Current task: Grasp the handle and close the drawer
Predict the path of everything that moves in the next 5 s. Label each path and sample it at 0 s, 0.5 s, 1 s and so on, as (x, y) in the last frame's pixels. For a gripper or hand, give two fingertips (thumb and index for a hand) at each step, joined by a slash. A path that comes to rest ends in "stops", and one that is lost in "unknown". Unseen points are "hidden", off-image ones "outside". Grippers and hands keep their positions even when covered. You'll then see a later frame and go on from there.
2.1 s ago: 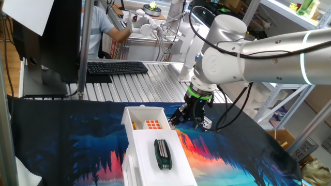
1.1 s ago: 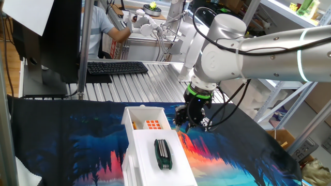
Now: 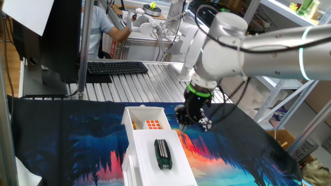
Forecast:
operator's hand: (132, 17)/(135, 15) (130, 12)/(133, 11) (128, 10)/(131, 9) (126, 8)/(129, 7) (125, 8)/(128, 7) (124, 8)/(127, 7) (126, 9)/(129, 8) (131, 13)/(134, 12) (135, 18)/(139, 17) stops
gripper: (181, 130)/(181, 130) (177, 121)/(177, 121) (173, 115)/(173, 115) (166, 110)/(166, 110) (163, 108)/(163, 108) (160, 108)/(160, 108) stops

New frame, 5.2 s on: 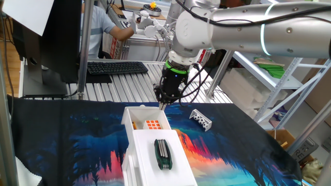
operator's hand: (137, 20)/(140, 19) (136, 18)/(139, 17) (133, 16)/(136, 14) (131, 15)/(134, 14) (130, 15)/(133, 14) (128, 16)/(131, 15) (128, 16)/(131, 15) (127, 17)/(130, 15) (128, 17)/(131, 16) stops
gripper: (161, 109)/(161, 109) (158, 104)/(158, 104) (151, 97)/(151, 97) (149, 99)/(149, 99) (147, 98)/(147, 98) (140, 96)/(143, 97) (139, 98)/(144, 99) (139, 98)/(143, 98) (139, 98)/(144, 99) (138, 100)/(147, 101) (138, 102)/(146, 103)

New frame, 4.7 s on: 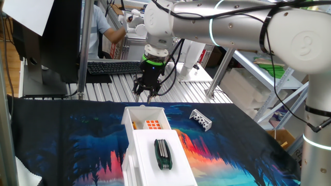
gripper: (138, 101)/(146, 102) (137, 103)/(146, 104) (137, 104)/(146, 105) (136, 106)/(145, 106) (137, 106)/(145, 107) (139, 107)/(144, 107) (139, 106)/(144, 107) (140, 107)/(144, 108) (140, 107)/(145, 107) (141, 110)/(146, 110) (141, 111)/(146, 111)

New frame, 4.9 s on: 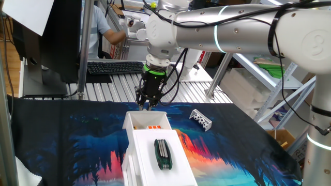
white plastic drawer: (149, 132) (151, 134) (152, 136) (152, 136) (153, 137) (153, 138) (153, 139) stops
green folding hex key set: (163, 154) (164, 155) (165, 157) (165, 158) (165, 159) (166, 160) (166, 161) stops

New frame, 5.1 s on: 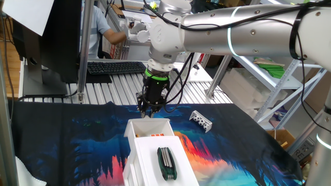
white plastic drawer: (153, 141) (154, 142) (154, 144) (155, 146) (155, 147) (155, 150) (156, 152) (157, 153) (157, 154) stops
gripper: (143, 118)/(148, 118) (144, 119)/(149, 120) (144, 120)/(149, 120) (144, 122)/(150, 122) (144, 123)/(150, 123) (145, 125)/(151, 125) (146, 126)/(151, 126) (146, 127)/(151, 127) (146, 128)/(151, 128) (146, 129)/(151, 129) (145, 131)/(151, 131)

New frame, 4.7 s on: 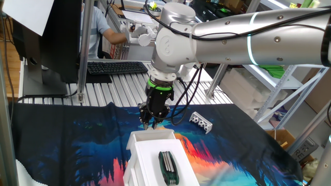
white plastic drawer: (157, 156) (157, 157) (157, 159) (157, 160) (157, 162) (157, 163) stops
gripper: (146, 129)/(151, 129) (145, 131)/(151, 131) (145, 132)/(150, 132) (145, 133)/(151, 132) (145, 135)/(151, 135) stops

